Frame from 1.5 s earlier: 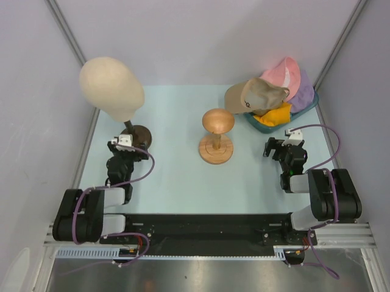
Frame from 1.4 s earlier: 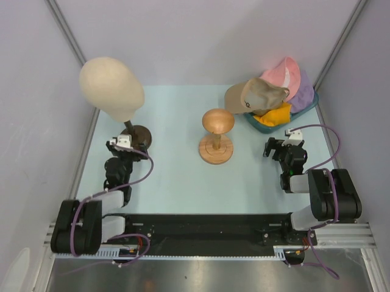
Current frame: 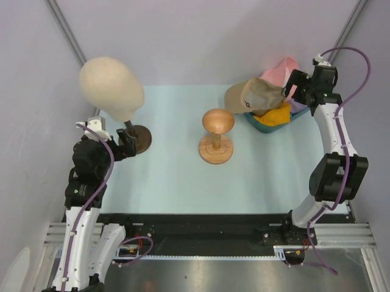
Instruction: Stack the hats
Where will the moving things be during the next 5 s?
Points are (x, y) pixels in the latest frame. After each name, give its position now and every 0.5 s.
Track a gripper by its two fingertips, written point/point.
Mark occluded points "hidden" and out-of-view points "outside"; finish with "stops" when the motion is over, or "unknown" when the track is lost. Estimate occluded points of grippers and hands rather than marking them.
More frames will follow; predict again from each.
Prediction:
tan baseball cap: (257, 96) (256, 95) (255, 93) (246, 64) (223, 63) (227, 74) (232, 78) (235, 81) (240, 91) (236, 100) (239, 106)
robot's left gripper: (112, 142)/(134, 138) (123, 147)/(143, 145) (131, 145)/(149, 144) (174, 119)/(189, 123) (190, 111)/(202, 113) (196, 105)/(205, 106) (210, 109)/(209, 112) (211, 115)/(210, 116) (215, 114)/(210, 115) (218, 117)/(215, 118) (227, 127)/(227, 127)
robot's right gripper: (283, 92)/(302, 98) (277, 96)/(292, 100) (280, 82)/(280, 82) (255, 37)/(255, 37) (241, 26)/(241, 26) (233, 32)/(233, 32) (227, 37)/(227, 37) (239, 37)/(239, 37) (230, 54)/(230, 54) (248, 54)/(248, 54) (244, 59)/(244, 59)

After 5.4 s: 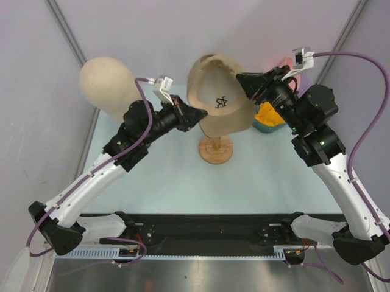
tan baseball cap: (219, 96) (150, 49) (99, 32) (82, 41) (88, 68) (94, 85) (98, 81) (103, 85) (107, 88) (104, 90) (103, 91)
robot's left gripper: (206, 111)/(206, 111) (137, 68)/(137, 68) (93, 44)/(93, 44) (75, 59)/(75, 59) (87, 86)/(87, 86) (101, 105)/(101, 105) (105, 94)/(105, 94) (104, 97)/(104, 97) (111, 107)/(111, 107) (110, 108)/(113, 110) (106, 109)/(128, 122)
robot's right gripper: (238, 74)/(243, 73) (235, 97)/(252, 95) (249, 100)/(266, 99) (250, 101)/(266, 101) (250, 102)/(265, 102) (248, 102)/(263, 102) (248, 102)/(262, 102) (248, 102)/(262, 102) (247, 102)/(262, 102) stops

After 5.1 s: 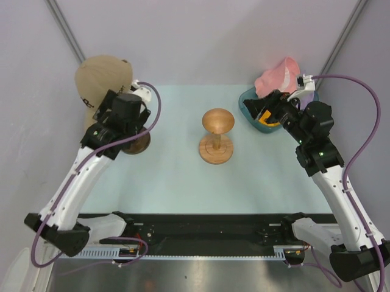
yellow bucket hat: (273, 111) (273, 111) (273, 111) (273, 111) (273, 111) (273, 111) (273, 111) (272, 110) (264, 108) (236, 107) (208, 106)
robot's left gripper: (103, 110)/(127, 122) (81, 95)/(115, 100) (150, 70)/(179, 80) (191, 114)/(212, 126) (185, 112)/(206, 117) (196, 109)/(216, 112) (196, 109)/(216, 112) (193, 113)/(212, 116) (188, 116)/(208, 119) (183, 118)/(203, 121) (164, 115)/(187, 117)
robot's right gripper: (246, 100)/(261, 100) (249, 100)/(266, 100) (269, 93)/(289, 97) (288, 102)/(307, 111) (270, 112)/(286, 121) (277, 97)/(292, 105) (281, 103)/(295, 111) (281, 105)/(294, 113) (280, 89)/(280, 89) (274, 60)/(274, 60) (231, 63)/(231, 63)

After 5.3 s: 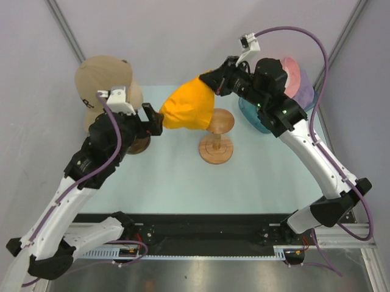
yellow bucket hat: (190, 105) (216, 123) (222, 131) (219, 134) stops
pink bucket hat: (278, 83) (278, 83) (278, 83) (278, 83) (278, 83) (278, 83) (278, 83) (275, 83) (252, 69) (209, 62) (179, 95)
robot's left gripper: (138, 115)/(162, 114) (140, 116)/(165, 115) (153, 114)/(176, 114) (166, 115)/(188, 116) (160, 113)/(183, 114) (164, 112)/(187, 113) (170, 100)/(192, 101) (167, 99)/(189, 98) (161, 97)/(183, 96) (141, 105)/(165, 103) (134, 112)/(157, 109)
robot's right gripper: (202, 75)/(202, 75) (244, 114)/(244, 114) (246, 136)/(246, 136) (241, 135)/(254, 141) (278, 116)/(294, 124) (282, 88)/(294, 96) (274, 78)/(283, 85) (272, 80)/(272, 80) (262, 50)/(262, 50) (211, 40)/(211, 40) (186, 79)/(186, 79)

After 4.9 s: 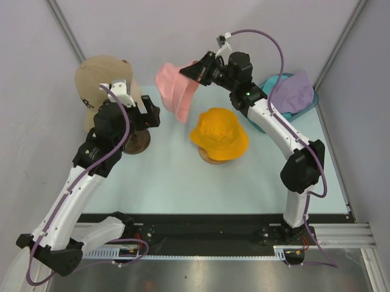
pink bucket hat: (177, 89) (194, 107) (213, 122) (217, 124) (220, 126) (220, 129) (220, 130) (219, 131) (220, 130) (218, 132) (218, 134)
robot's left gripper: (134, 110)/(158, 108) (134, 114)/(158, 112) (140, 112)/(163, 111) (158, 112)/(180, 112) (183, 109)/(202, 109) (196, 107)/(215, 107) (198, 104)/(216, 104) (191, 102)/(210, 102) (181, 124)/(200, 123) (179, 123)/(198, 121) (178, 129)/(197, 127)
robot's right gripper: (182, 71)/(182, 71) (224, 96)/(224, 96) (231, 117)/(231, 117) (240, 135)/(240, 135) (241, 130)/(241, 130) (243, 120)/(248, 125) (241, 112)/(241, 113) (242, 121)/(242, 121) (245, 130)/(245, 130) (241, 135)/(241, 136) (254, 122)/(263, 129)

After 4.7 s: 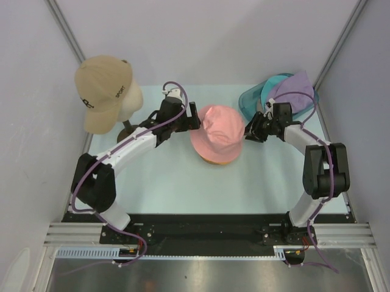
purple bucket hat: (292, 94) (292, 94) (292, 94) (292, 93) (296, 92) (296, 81) (274, 69) (248, 72) (237, 86) (232, 91) (243, 85)
robot's left gripper: (180, 124)/(199, 122) (175, 129)/(195, 127) (167, 120)/(187, 117) (164, 126)/(185, 124) (163, 126)/(184, 123) (163, 119)/(184, 116) (176, 89)/(198, 91) (207, 77)/(227, 90) (209, 70)/(231, 87) (218, 71)/(233, 87) (237, 67)/(237, 67)
robot's right gripper: (241, 133)/(246, 137) (270, 109)/(280, 117) (284, 86)/(297, 93) (267, 101)/(280, 104) (275, 114)/(284, 114) (289, 99)/(289, 99) (286, 50)/(286, 50) (251, 70)/(251, 70) (248, 78)/(248, 78) (245, 80)/(245, 80) (263, 67)/(264, 66)

